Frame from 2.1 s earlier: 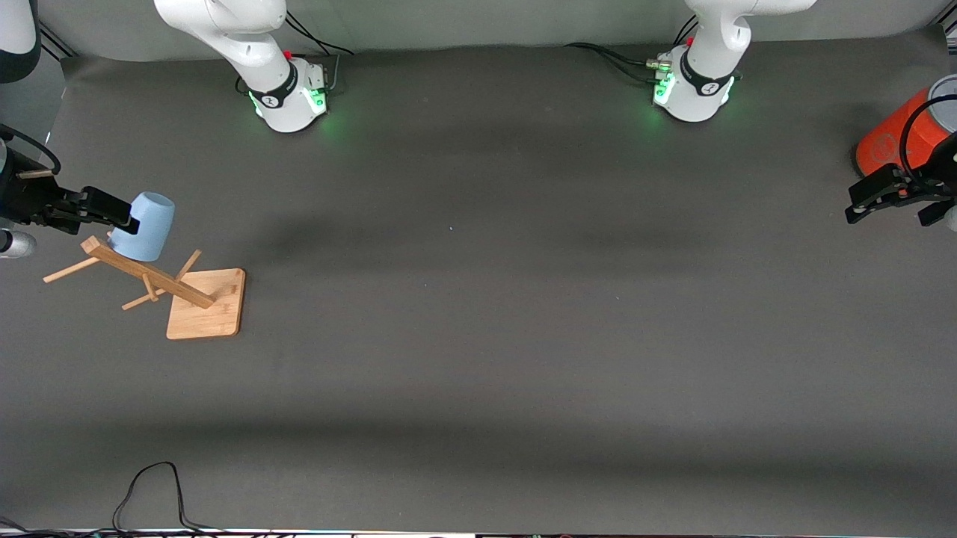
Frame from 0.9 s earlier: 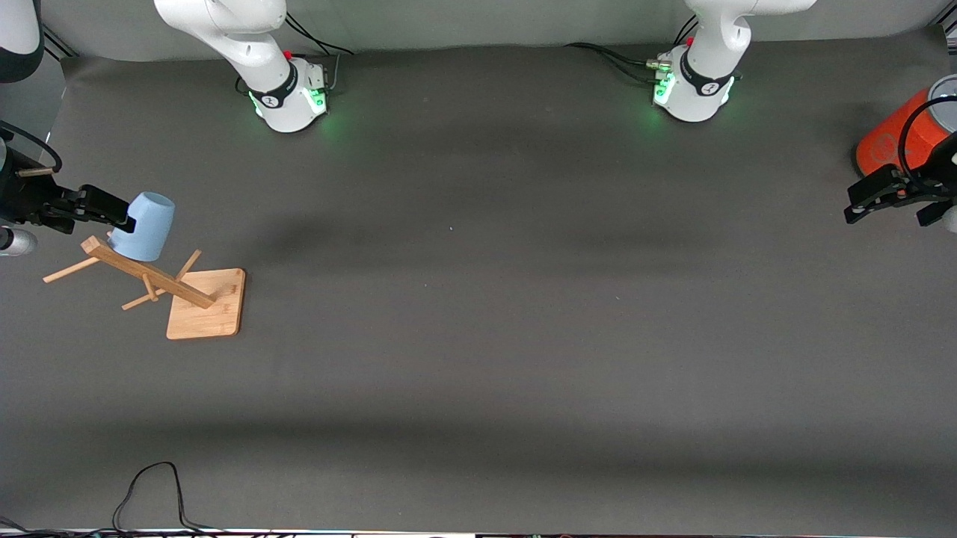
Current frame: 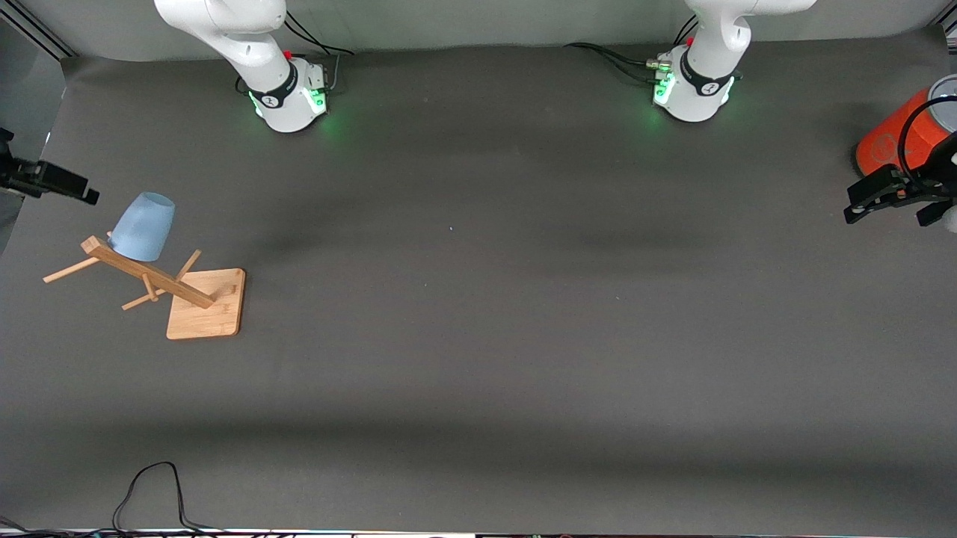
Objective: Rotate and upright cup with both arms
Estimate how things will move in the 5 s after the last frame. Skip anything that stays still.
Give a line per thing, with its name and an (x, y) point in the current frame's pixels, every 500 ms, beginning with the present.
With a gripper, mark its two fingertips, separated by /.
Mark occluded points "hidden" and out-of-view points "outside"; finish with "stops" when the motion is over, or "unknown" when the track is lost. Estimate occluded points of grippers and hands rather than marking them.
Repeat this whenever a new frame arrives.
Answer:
light blue cup: (144, 226) (144, 226) (144, 226) (143, 225) (142, 224) (142, 220) (143, 200) (193, 175) (264, 151) (381, 177) (465, 205)
robot's right gripper: (44, 192)/(95, 198) (61, 175)/(101, 199) (85, 196)/(118, 225) (120, 215)/(149, 242) (127, 219)/(155, 244) (130, 222)/(154, 244) (133, 207)/(160, 228) (139, 161)/(166, 183) (251, 144)/(271, 173) (376, 166)/(389, 202) (456, 190)/(462, 224)

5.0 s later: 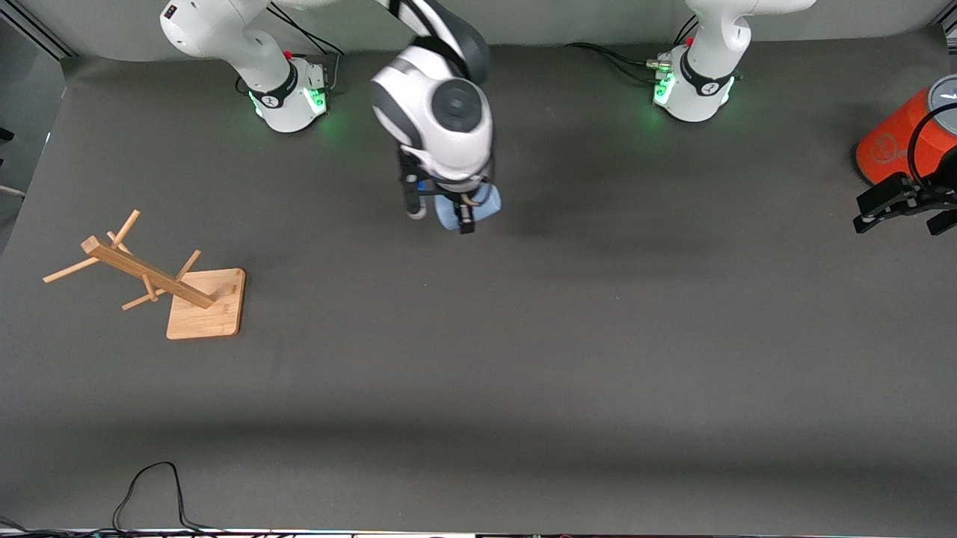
light blue cup: (468, 206) (493, 226) (502, 234) (505, 238) stops
robot's left gripper: (860, 227)/(929, 228) (860, 227)/(929, 229) (855, 222)/(922, 223) (845, 214)/(909, 209) (834, 210)/(897, 207) (766, 216)/(824, 216) (631, 232)/(685, 224) (524, 224)/(569, 212) (481, 222)/(518, 209) (479, 235)/(512, 222) (504, 236)/(514, 232)
robot's right gripper: (458, 190)/(464, 225) (488, 212)/(490, 244) (492, 225)/(493, 256) (494, 223)/(494, 259) (496, 225)/(497, 261) (468, 195)/(473, 236) (351, 168)/(372, 216) (198, 166)/(238, 208) (101, 176)/(150, 200) (73, 218)/(127, 223) (73, 236)/(129, 237)

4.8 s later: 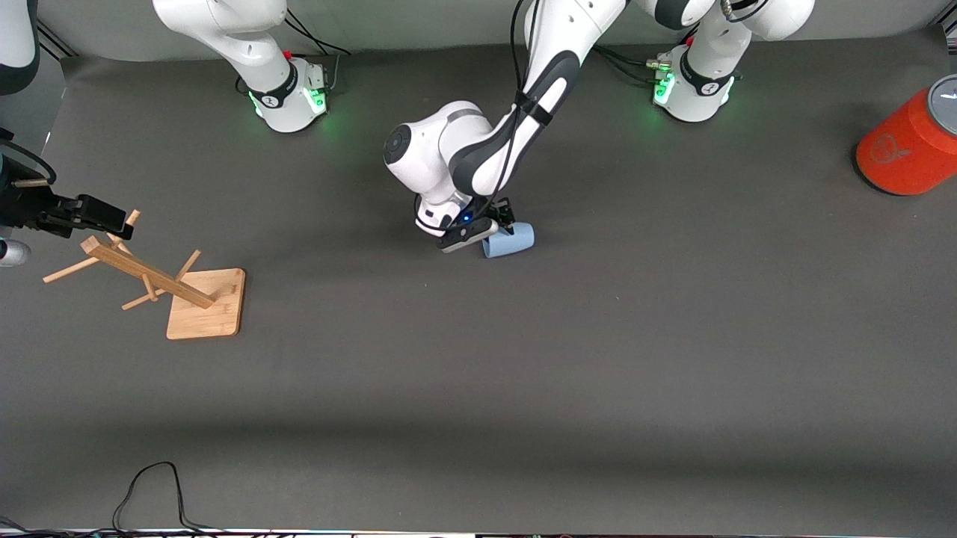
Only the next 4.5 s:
light blue cup: (508, 239) (514, 235) (517, 243) (538, 235) (524, 229) (502, 226) stops
robot's left gripper: (493, 239)/(512, 231) (506, 234)/(514, 230) (521, 238)/(523, 237) (553, 237)/(555, 236) (539, 223)/(541, 222) (514, 214)/(515, 213) (507, 222)/(524, 209) (514, 235)/(547, 213) (593, 235)/(639, 219) (760, 203)/(819, 197)

